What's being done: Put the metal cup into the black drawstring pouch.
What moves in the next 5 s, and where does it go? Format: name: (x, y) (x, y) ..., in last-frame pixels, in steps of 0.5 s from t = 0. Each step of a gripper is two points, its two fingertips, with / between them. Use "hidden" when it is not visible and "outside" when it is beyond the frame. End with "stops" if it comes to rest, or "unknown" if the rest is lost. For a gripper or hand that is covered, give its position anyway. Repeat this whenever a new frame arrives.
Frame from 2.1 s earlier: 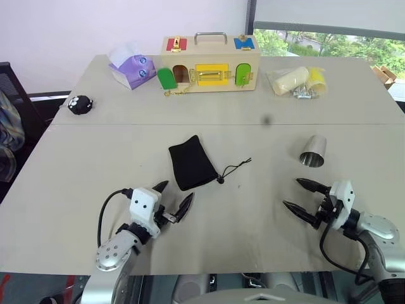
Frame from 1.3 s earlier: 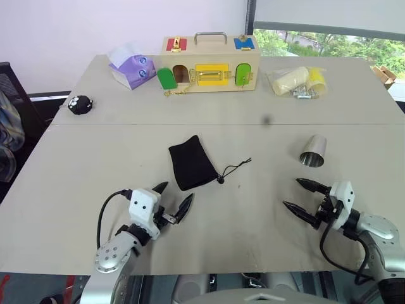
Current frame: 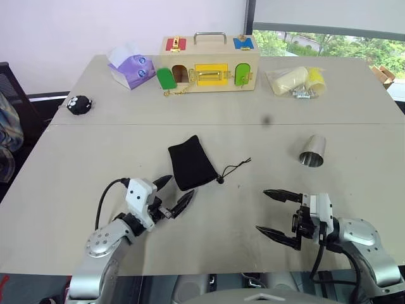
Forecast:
black drawstring pouch: (192, 163) (194, 161) (199, 162) (203, 144) (207, 141) (206, 139) (210, 138) (212, 137) (212, 138) (217, 138) (201, 124)
metal cup: (313, 151) (313, 151) (313, 151) (312, 151) (338, 153) (326, 145) (323, 146) (322, 146) (301, 136) (226, 159) (231, 143)
left gripper: (173, 175)/(195, 189) (178, 177)/(190, 186) (181, 181)/(184, 183) (189, 153)/(192, 156) (193, 148)/(196, 151) (194, 144)/(197, 148) (197, 144)/(200, 147) (199, 143)/(202, 146) (199, 143)/(202, 146) (206, 143)/(209, 145) (208, 139)/(212, 141)
right gripper: (256, 226)/(263, 191) (254, 229)/(262, 194) (254, 228)/(263, 194) (290, 176)/(316, 164) (308, 157)/(339, 161) (318, 155)/(321, 154) (312, 153)/(320, 154) (307, 150)/(321, 153) (294, 144)/(298, 143) (229, 172)/(237, 169) (229, 154)/(235, 151)

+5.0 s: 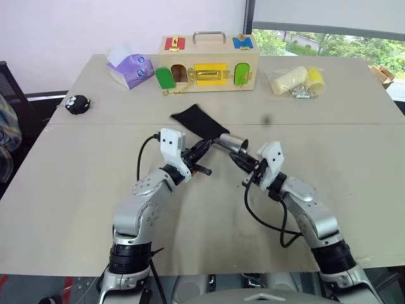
black drawstring pouch: (201, 124) (199, 137) (192, 127) (204, 123) (202, 132) (201, 135) (199, 136) (190, 134) stops
metal cup: (231, 143) (228, 132) (223, 141) (221, 125) (212, 131) (209, 134) (206, 134) (200, 130) stops
left gripper: (208, 139)/(212, 141) (207, 139)/(211, 141) (207, 132)/(211, 134) (210, 139)/(214, 141) (214, 133)/(218, 134) (215, 133)/(219, 134) (212, 130)/(216, 131) (200, 122)/(204, 123) (198, 126)/(202, 127) stops
right gripper: (229, 154)/(235, 151) (225, 144)/(232, 141) (219, 151)/(226, 148) (214, 130)/(220, 129) (210, 141)/(214, 136) (209, 146)/(214, 137) (212, 151)/(222, 130) (222, 160)/(235, 136) (220, 142)/(235, 131) (230, 138)/(233, 136) (244, 123)/(247, 120)

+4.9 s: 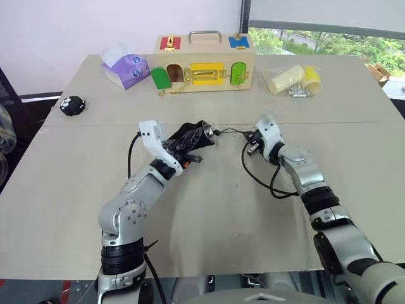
black drawstring pouch: (190, 136) (199, 130) (206, 129) (239, 134) (232, 132) (229, 133) (230, 136) (229, 138) (228, 144) stops
metal cup: (199, 133) (207, 127) (213, 125) hidden hidden hidden hidden hidden hidden hidden hidden
left gripper: (199, 127)/(202, 129) (202, 123)/(206, 124) (210, 122)/(214, 123) (210, 119)/(219, 122) (225, 80)/(236, 89) (230, 90)/(240, 98) (235, 91)/(240, 94) (232, 119)/(237, 122) (230, 134)/(233, 137) (231, 128)/(235, 131) (231, 127)/(235, 129)
right gripper: (244, 135)/(247, 132) (244, 74)/(247, 71) (246, 51)/(250, 48) (256, 0)/(261, 0) (237, 0)/(242, 0) (231, 0)/(236, 0) (230, 0)/(235, 0) (261, 0)/(273, 0) (277, 39)/(296, 36) (249, 136)/(260, 127) (232, 165)/(242, 154)

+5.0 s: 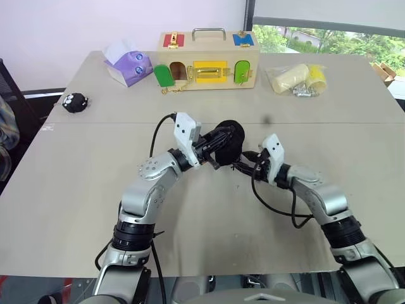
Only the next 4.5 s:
black drawstring pouch: (229, 143) (233, 144) (241, 145) (240, 147) (240, 146) (237, 147) (233, 145) (231, 142) (230, 151) (230, 155)
left gripper: (231, 127)/(235, 129) (233, 127)/(237, 129) (236, 127)/(240, 129) (238, 127)/(242, 129) (238, 127)/(241, 129) (233, 124)/(238, 128) (236, 119)/(242, 123) (238, 113)/(245, 118) (226, 132)/(233, 138) (210, 149)/(221, 159)
right gripper: (232, 164)/(242, 153) (238, 160)/(242, 157) (250, 162)/(253, 158) (247, 172)/(251, 166) (260, 160)/(263, 156) (268, 25)/(273, 22) (273, 8)/(278, 6) (277, 1)/(282, 1) (251, 14)/(257, 13) (240, 35)/(245, 32)

